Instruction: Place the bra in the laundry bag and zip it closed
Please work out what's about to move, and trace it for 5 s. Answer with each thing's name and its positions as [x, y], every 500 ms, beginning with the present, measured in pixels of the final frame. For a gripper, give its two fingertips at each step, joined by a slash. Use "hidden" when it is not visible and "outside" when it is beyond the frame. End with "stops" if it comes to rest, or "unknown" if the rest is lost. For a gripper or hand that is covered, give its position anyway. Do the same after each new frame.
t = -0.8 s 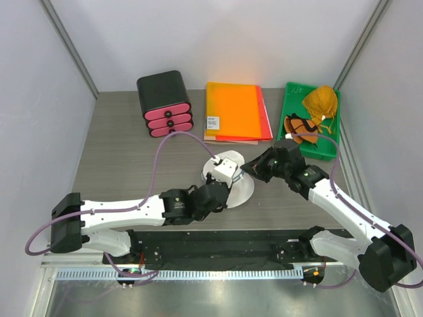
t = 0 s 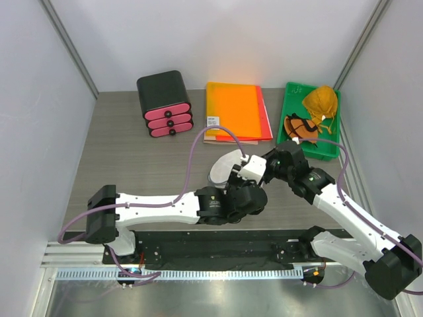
white mesh laundry bag: [233, 175] [233, 175] [233, 176] [232, 179] [231, 182] [230, 183] [229, 185] [228, 186] [226, 184] [225, 181] [223, 187]
robot's left gripper: [240, 175]/[251, 180] [237, 172]/[248, 175] [240, 174]/[241, 174] [235, 178]/[236, 178] [225, 188]/[225, 188] [231, 188]/[232, 188] [234, 189]/[235, 189] [237, 189]/[237, 190] [230, 190]/[230, 190] [219, 193]/[220, 194] [238, 187]/[239, 187]
robot's right gripper: [243, 165]/[243, 166] [243, 166]/[243, 167] [243, 166]/[243, 167] [240, 166]/[240, 167] [233, 153]/[234, 155] [241, 161]/[250, 167] [240, 175]/[248, 184] [238, 177]/[241, 181] [239, 172]/[239, 173] [226, 159]/[226, 160] [233, 163]/[245, 166]

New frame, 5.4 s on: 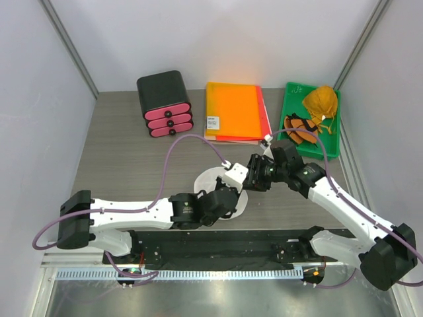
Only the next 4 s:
white mesh laundry bag: [221, 193] [220, 194] [219, 191] [218, 184] [226, 191] [227, 192] [229, 188] [233, 185] [241, 178]
robot's left gripper: [238, 188]/[239, 188] [239, 189]/[240, 189] [230, 194]/[231, 194] [220, 197]/[221, 197] [238, 190]/[238, 191] [241, 191]/[242, 192] [214, 194]/[215, 195] [203, 189]/[217, 196] [205, 197]/[225, 206]
robot's right gripper: [235, 183]/[241, 187] [232, 182]/[233, 182] [235, 173]/[235, 174] [224, 164]/[226, 165] [239, 169]/[253, 172] [239, 183]/[240, 184] [238, 175]/[238, 176] [245, 166]/[249, 169] [272, 168]/[294, 176]

